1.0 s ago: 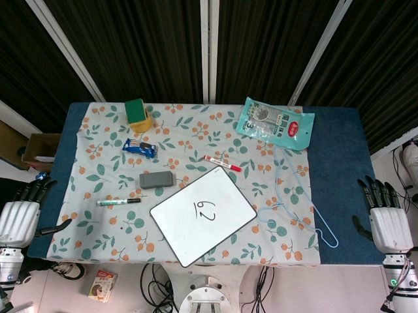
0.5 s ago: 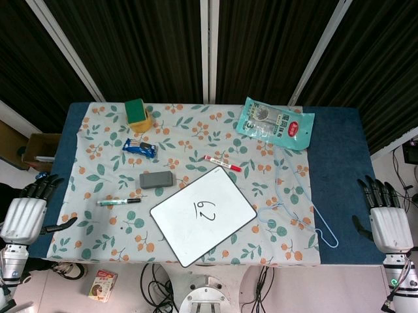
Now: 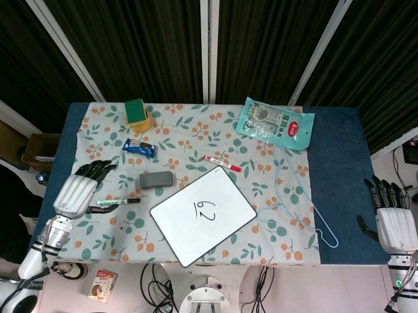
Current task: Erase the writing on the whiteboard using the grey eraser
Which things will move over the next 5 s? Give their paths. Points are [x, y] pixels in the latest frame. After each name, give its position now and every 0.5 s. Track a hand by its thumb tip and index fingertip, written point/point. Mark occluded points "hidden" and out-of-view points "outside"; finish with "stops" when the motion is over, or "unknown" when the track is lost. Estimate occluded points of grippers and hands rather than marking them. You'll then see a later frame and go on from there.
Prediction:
grey eraser: [156, 180] [156, 180] [156, 180] [156, 180] [156, 180] [157, 179] [162, 184] [181, 209] [192, 227] [198, 223] [203, 213]
left robot hand: [118, 205]/[116, 166] [150, 192]/[151, 159] [159, 192]/[162, 163] [156, 193]/[164, 168] [155, 192]/[161, 170] [153, 191]/[161, 169] [159, 197]/[167, 174] [179, 220]/[188, 201] [190, 238]/[200, 219] [195, 233]/[206, 215] [202, 223]/[212, 206]
right robot hand: [359, 215]/[364, 179] [364, 216]/[371, 180] [366, 215]/[374, 179] [368, 214]/[377, 178] [368, 213]/[377, 178] [368, 213]/[376, 177] [367, 213]/[376, 177] [368, 213]/[377, 177] [373, 212]/[383, 177] [375, 211]/[386, 176] [379, 212]/[392, 177]

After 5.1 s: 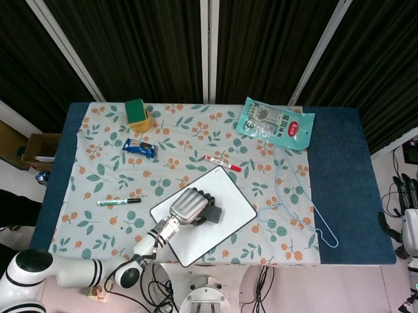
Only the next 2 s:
grey eraser: [204, 211] [202, 194] [193, 179] [154, 169] [139, 174]
left robot hand: [204, 221]/[213, 203] [202, 204]/[210, 186] [194, 189]/[199, 170] [155, 181]/[157, 160] [140, 186]/[144, 165]
right robot hand: [380, 212]/[394, 177] [381, 211]/[394, 175] [379, 210]/[392, 175] [374, 211]/[385, 175] [373, 212]/[383, 176]

